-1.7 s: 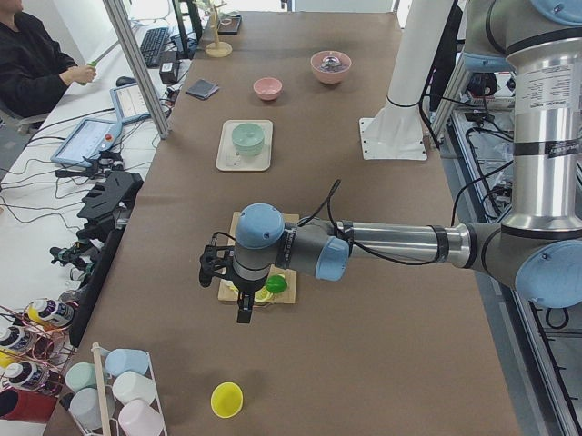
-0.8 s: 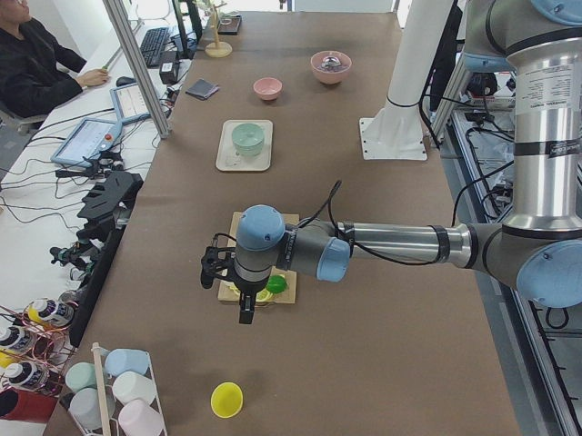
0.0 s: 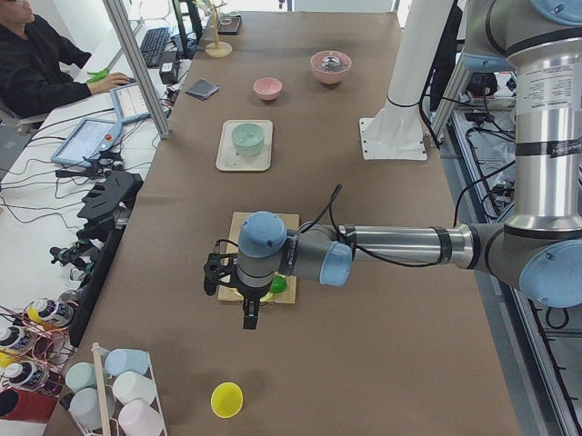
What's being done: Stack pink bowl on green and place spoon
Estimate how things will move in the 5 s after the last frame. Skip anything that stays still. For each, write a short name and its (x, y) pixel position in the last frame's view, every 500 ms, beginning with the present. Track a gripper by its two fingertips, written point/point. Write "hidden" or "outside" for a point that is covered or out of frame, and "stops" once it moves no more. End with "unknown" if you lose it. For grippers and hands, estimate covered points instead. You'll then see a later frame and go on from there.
robot's left gripper: (248, 322)/(251, 288) (249, 325)/(252, 291) (249, 325)/(252, 291) (249, 325)/(252, 291) (249, 325)/(252, 291) (249, 323)/(251, 290) (247, 322)/(250, 288) (241, 316)/(245, 282) (218, 275)/(227, 246) (212, 238)/(223, 213) (212, 229)/(219, 204)
robot's right gripper: (282, 10)/(284, 4) (282, 10)/(285, 5) (282, 11)/(285, 5) (282, 10)/(284, 5) (282, 10)/(284, 5) (282, 11)/(284, 5) (282, 13)/(284, 7) (280, 12)/(282, 6) (270, 12)/(271, 7) (260, 23)/(258, 17) (256, 48)/(256, 41)

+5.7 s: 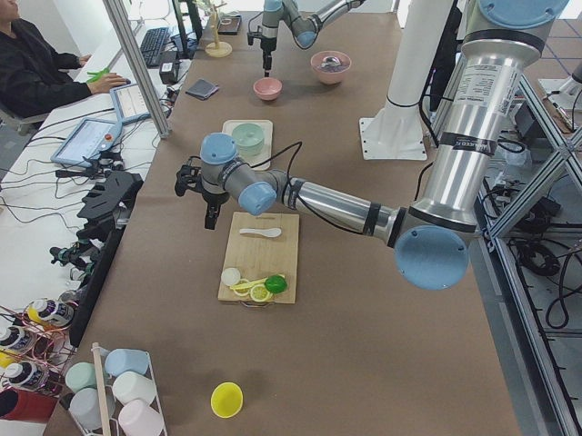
small pink bowl: (267, 88) (266, 87) (261, 79) (256, 72) (248, 68) stops
robot's left gripper: (211, 227)/(218, 202) (211, 226)/(218, 201) (211, 225)/(218, 201) (219, 226)/(226, 202) (232, 228)/(238, 207) (244, 235)/(250, 215) (248, 235)/(252, 222) (251, 239)/(255, 228) (253, 239)/(256, 229) (253, 234)/(255, 230) (255, 229)/(256, 226)
robot's right gripper: (266, 77)/(265, 69) (272, 84)/(271, 77) (268, 80)/(268, 79) (257, 66)/(257, 65) (249, 61)/(250, 61) stops

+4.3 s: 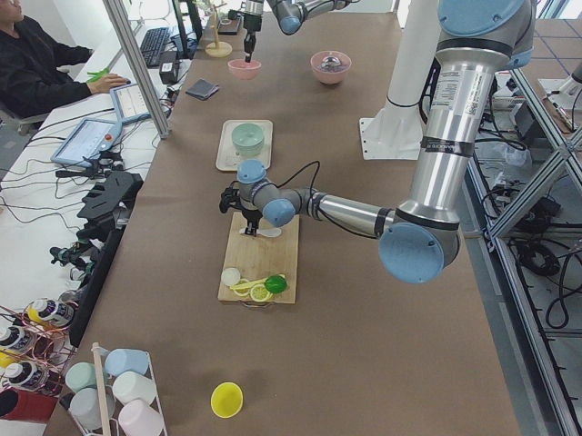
small pink bowl: (245, 69) (245, 69) (246, 69) (246, 89) (246, 109) (248, 118) (250, 120) (252, 122) (251, 125) (249, 129) (248, 132)
white spoon: (262, 232) (261, 224) (260, 216) (252, 201) (244, 186) (240, 180) (240, 180) (240, 179) (241, 161) (241, 144) (242, 127)
robot's left gripper: (253, 236)/(255, 228) (254, 233)/(255, 230) (250, 218)/(251, 214) (236, 192)/(237, 188) (232, 184)/(233, 180) (231, 183)/(232, 179) (231, 183)/(232, 179) (231, 183)/(232, 179) (231, 183)/(232, 179) (231, 162)/(231, 158) (235, 130)/(235, 126)
robot's right gripper: (248, 63)/(248, 63) (248, 63)/(248, 63) (249, 64)/(249, 64) (250, 81)/(250, 81) (249, 107)/(249, 107) (250, 114)/(250, 114) (253, 116)/(253, 116) (254, 117)/(255, 117) (253, 118)/(257, 116) (249, 109)/(255, 107) (249, 91)/(255, 88)

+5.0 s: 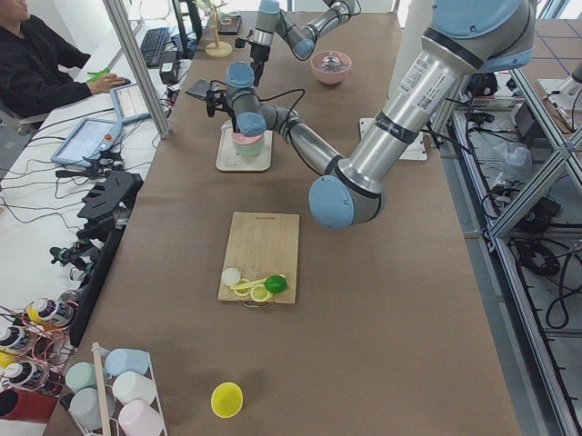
robot's left gripper: (236, 131)/(236, 127) (234, 122)/(234, 119) (236, 129)/(236, 125) (238, 133)/(238, 115) (227, 149)/(233, 130) (209, 190)/(220, 169) (203, 232)/(213, 208) (212, 271)/(219, 244) (226, 318)/(233, 285) (233, 321)/(238, 287) (234, 322)/(239, 289)
robot's right gripper: (249, 91)/(255, 88) (250, 79)/(254, 76) (251, 77)/(254, 74) (250, 76)/(253, 72) (254, 58)/(255, 52) (262, 29)/(260, 22) (269, 15)/(267, 7) (272, 10)/(272, 2) (279, 5)/outside (284, 6)/outside (284, 7)/(285, 1)

